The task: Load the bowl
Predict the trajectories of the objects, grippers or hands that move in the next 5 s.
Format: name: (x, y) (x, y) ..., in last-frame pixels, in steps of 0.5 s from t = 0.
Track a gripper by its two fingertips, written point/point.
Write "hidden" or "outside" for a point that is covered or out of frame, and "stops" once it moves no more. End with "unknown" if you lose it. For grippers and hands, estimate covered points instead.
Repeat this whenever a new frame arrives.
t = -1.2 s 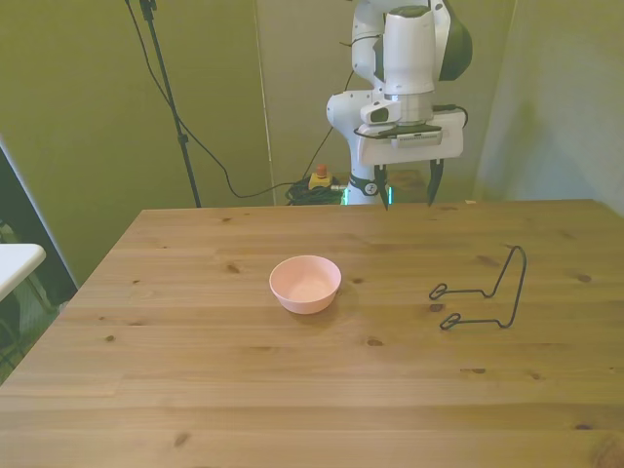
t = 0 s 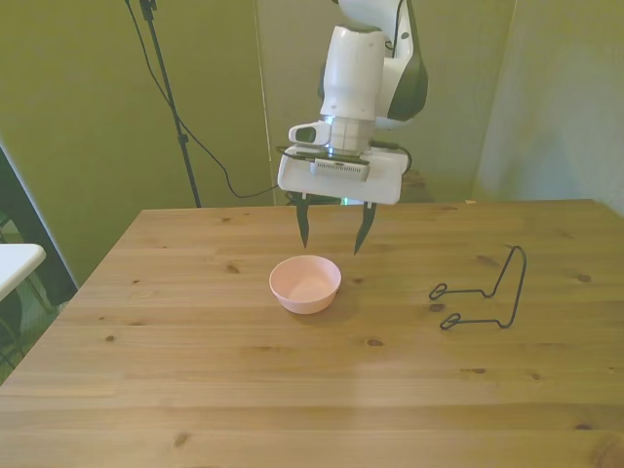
pink bowl: (305, 285) (305, 285) (305, 285) (314, 285) (337, 284) (360, 284) (396, 270) (444, 246) (466, 256) (481, 271) (491, 276)
gripper: (307, 247)/(351, 254) (323, 282)/(366, 289) (318, 280)/(361, 288) (320, 281)/(358, 288) (329, 282)/(347, 286) (352, 284)/(355, 284) (443, 262)/(443, 262) (472, 230)/(472, 230) (487, 228)/(487, 228) (499, 242)/(499, 242) (506, 245)/(506, 245)

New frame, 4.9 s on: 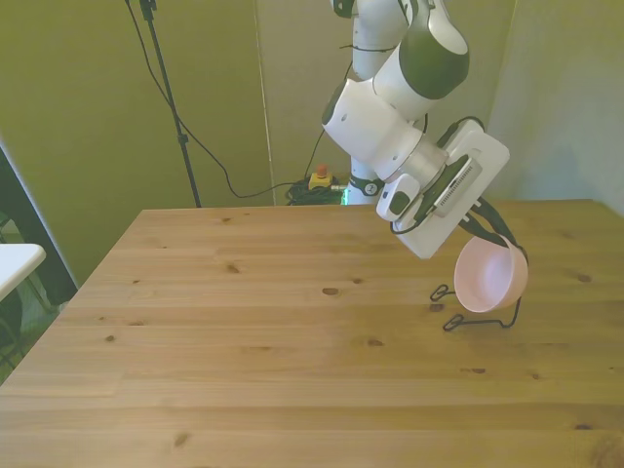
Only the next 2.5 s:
pink bowl: (491, 274) (488, 282) stops
gripper: (507, 243)/(507, 243) (504, 251)/(504, 251) (504, 256)/(504, 256) (503, 257)/(505, 255) (481, 242)/(497, 226) (415, 206)/(458, 187)

